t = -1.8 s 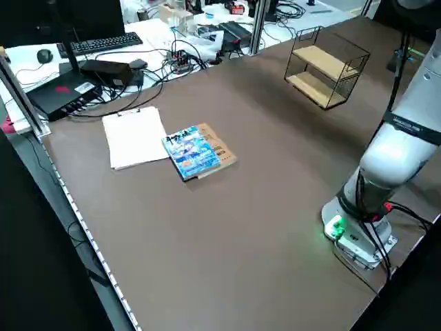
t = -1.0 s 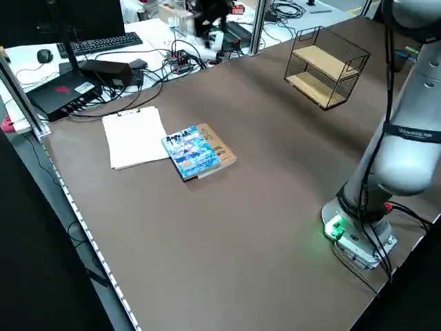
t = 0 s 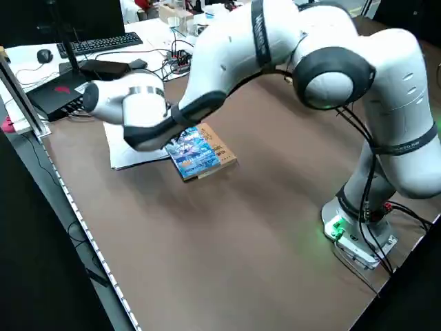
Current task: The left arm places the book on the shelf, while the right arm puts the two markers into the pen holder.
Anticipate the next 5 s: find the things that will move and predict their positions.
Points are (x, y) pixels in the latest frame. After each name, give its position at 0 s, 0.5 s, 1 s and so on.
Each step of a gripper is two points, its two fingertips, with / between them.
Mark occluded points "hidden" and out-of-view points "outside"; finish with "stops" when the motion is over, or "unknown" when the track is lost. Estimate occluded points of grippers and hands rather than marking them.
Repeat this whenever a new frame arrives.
blue book: (191, 152) (191, 152) (191, 152) (192, 151) (194, 147) (196, 142) (194, 130) (194, 113) (198, 97) hidden hidden
blue marker: hidden hidden (405, 55) (405, 55) (406, 50) (406, 45) (406, 34) (403, 36) (398, 47) hidden hidden
left gripper: (172, 147)/(181, 133) (177, 156)/(181, 140) (181, 163)/(181, 147) (181, 158)/(181, 153) (183, 155)/(183, 150) (184, 152)/(184, 147) (183, 139)/(183, 134) (183, 122)/(182, 117) (194, 100)/(193, 95) (229, 81)/(228, 76) (263, 61)/(262, 56)
right gripper: outside outside (401, 51)/(408, 49) (400, 55)/(404, 53) (399, 49)/(403, 47) (398, 43)/(402, 41) (399, 30)/(402, 28) (397, 30)/(400, 28) (396, 39)/(400, 37) (401, 36)/(407, 35) (407, 33)/(413, 33)

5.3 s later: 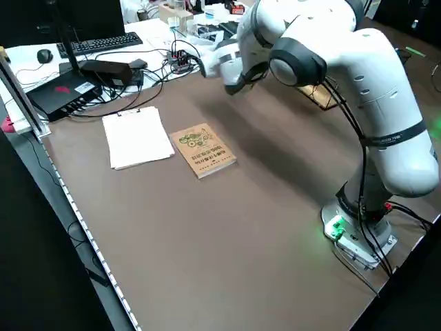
green marker: (416, 52) (416, 52) (416, 52) (413, 49) (411, 46) (409, 44) (406, 42) (404, 40) (402, 39) hidden hidden
left gripper: (281, 50)/(281, 46) (291, 54)/(291, 49) (300, 57)/(300, 52) (304, 60)/(304, 52) (308, 63)/(308, 51) (310, 66)/(310, 52) (302, 71)/(303, 55) (293, 75)/(296, 58) (281, 80)/(287, 62) (256, 86)/(269, 66) (240, 73)/(256, 56)
right gripper: (409, 32)/(417, 32) (408, 39)/(415, 38) (407, 47)/(413, 44) (404, 45)/(409, 43) (401, 43)/(405, 42) (399, 41)/(402, 40) (399, 37)/(403, 36) (399, 33)/(403, 31) (399, 32)/(403, 30) (396, 36)/(405, 34) (396, 32)/(405, 30)

